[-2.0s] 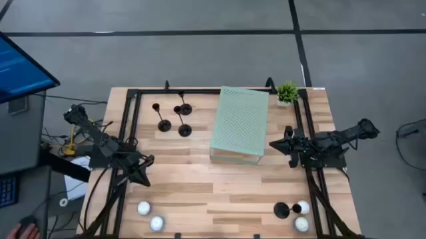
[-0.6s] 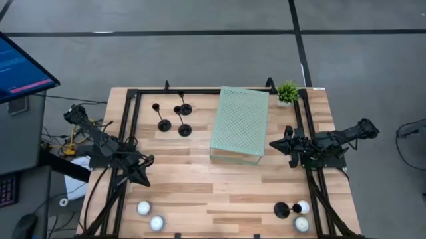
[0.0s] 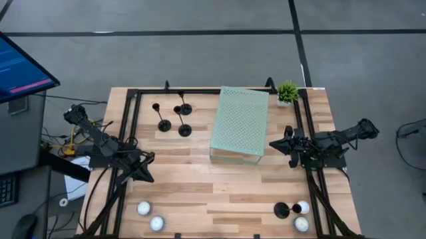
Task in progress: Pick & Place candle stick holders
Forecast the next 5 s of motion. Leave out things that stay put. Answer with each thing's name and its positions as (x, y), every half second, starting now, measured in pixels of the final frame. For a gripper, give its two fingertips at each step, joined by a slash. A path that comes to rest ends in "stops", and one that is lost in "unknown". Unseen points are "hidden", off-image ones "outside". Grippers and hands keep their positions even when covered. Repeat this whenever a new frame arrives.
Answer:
left gripper: (154, 181)/(153, 182) (154, 181)/(152, 182) (152, 180)/(151, 181) (149, 169)/(148, 170) (153, 153)/(152, 155) (166, 148)/(166, 150) (185, 153)/(186, 157) (179, 136)/(189, 140) (175, 127)/(187, 130) (172, 121)/(185, 123) (174, 117)/(185, 119)
right gripper: (269, 144)/(269, 143) (269, 144)/(269, 143) (274, 138)/(274, 137) (290, 121)/(291, 120) (303, 108)/(304, 106) (306, 108)/(307, 107) (306, 108)/(308, 107) (304, 107)/(305, 105) stops

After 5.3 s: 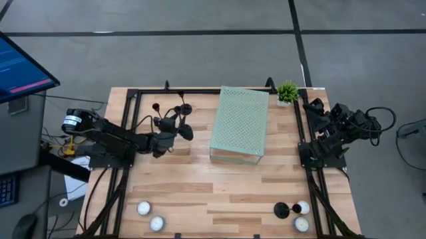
black candlestick holder: (182, 123) (183, 123) (192, 115) (209, 105) (227, 96) (227, 87) (228, 80) (230, 81) stops
left gripper: (175, 115)/(185, 117) (179, 114)/(184, 115) (189, 109)/(193, 111) (208, 98)/(211, 100) (229, 85)/(230, 87) (230, 76)/(231, 78) (232, 70)/(233, 71) (234, 72)/(235, 73) (234, 71)/(236, 74) (234, 71)/(236, 74) (224, 73)/(229, 80)

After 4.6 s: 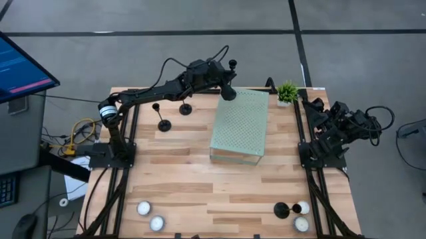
black candlestick holder: (287, 210) (287, 210) (287, 210) (287, 210) (287, 210) (287, 210) (287, 210) (287, 210) (287, 212) (281, 171) (274, 130)
left gripper: (234, 71)/(236, 74) (222, 73)/(227, 81) (210, 79)/(216, 91) (202, 90)/(208, 102) (204, 96)/(208, 109) (193, 92)/(197, 106) (188, 90)/(192, 104) (188, 88)/(191, 102) (188, 88)/(191, 102) (185, 87)/(188, 102) (182, 87)/(186, 101)
right gripper: (302, 102)/(304, 101) (298, 111)/(299, 101) (298, 129)/(298, 115) (308, 164)/(300, 153) (324, 199)/(311, 193) (306, 209)/(304, 195) (292, 218)/(287, 202) (288, 215)/(285, 202) (285, 208)/(285, 206) (279, 168)/(279, 165) (274, 127)/(274, 125)

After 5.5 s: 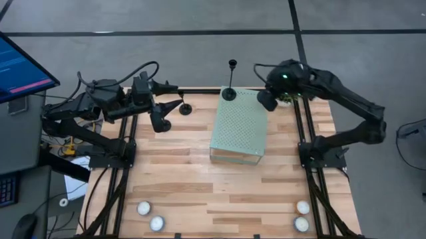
black candlestick holder: (268, 89) (260, 89) stops
left gripper: (178, 87)/(183, 100) (178, 87)/(183, 100) (178, 87)/(183, 100) (178, 87)/(183, 100) (178, 87)/(183, 100) (178, 88)/(183, 101) (178, 89)/(183, 102) (169, 103)/(180, 109) (164, 113)/(177, 117) (160, 121)/(173, 126) (156, 122)/(170, 127)
right gripper: (268, 86)/(268, 84) (259, 87)/(259, 85) (259, 87)/(259, 86) (258, 89)/(258, 84) (258, 91)/(258, 79) (262, 92)/(262, 79) (266, 92)/(266, 78) (291, 92)/(296, 79) (297, 93)/(304, 80) (299, 94)/(306, 82) (300, 94)/(308, 82)

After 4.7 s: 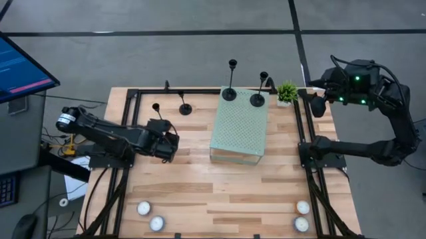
black candlestick holder: (162, 119) (162, 119) (162, 119) (162, 119) (162, 119) (162, 119) (162, 119) (162, 119) (162, 119) (172, 121) (192, 123)
left gripper: (158, 124)/(172, 129) (155, 121)/(168, 125) (153, 120)/(166, 124) (152, 121)/(166, 126) (152, 123)/(165, 128) (151, 120)/(164, 124) (151, 116)/(164, 120) (153, 114)/(163, 116) (156, 114)/(161, 115) (167, 115)/(170, 116) (189, 116)/(191, 118)

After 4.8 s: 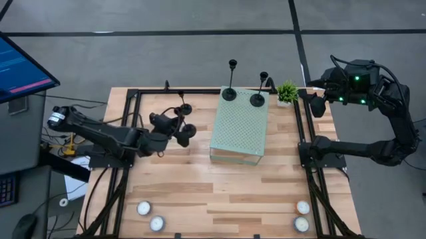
black candlestick holder: (185, 123) (202, 124) (218, 107) (228, 100) stops
left gripper: (181, 116)/(184, 118) (200, 117)/(202, 119) (219, 99)/(220, 101) (234, 93)/(236, 95) (233, 92)/(236, 96) (226, 91)/(231, 96) (212, 89)/(219, 97) (198, 87)/(207, 97) (170, 105)/(182, 110) (172, 108)/(184, 114) (175, 101)/(186, 106)

